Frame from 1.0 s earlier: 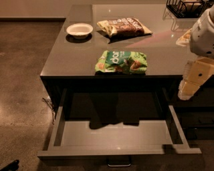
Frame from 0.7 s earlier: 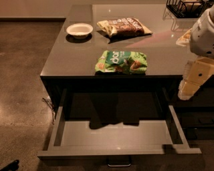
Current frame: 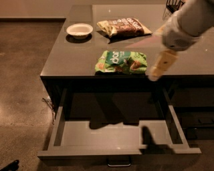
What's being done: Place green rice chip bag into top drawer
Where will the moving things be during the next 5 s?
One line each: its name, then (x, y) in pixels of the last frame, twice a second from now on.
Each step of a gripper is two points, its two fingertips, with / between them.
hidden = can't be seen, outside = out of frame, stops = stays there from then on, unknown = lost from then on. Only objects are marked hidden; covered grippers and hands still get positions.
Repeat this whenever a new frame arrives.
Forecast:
green rice chip bag: (121, 62) (121, 62) (121, 62) (120, 62) (119, 67) (120, 73) (120, 79) (124, 91) (126, 104) (124, 116) (121, 127)
robot gripper: (152, 79)/(155, 34) (138, 75)/(141, 35) (124, 74)/(126, 45) (121, 71)/(124, 50) (120, 73)/(122, 56) (120, 78)/(121, 61) (121, 82)/(120, 66) (125, 94)/(124, 79) (127, 107)/(127, 92) (130, 113)/(129, 87) (134, 119)/(132, 83)

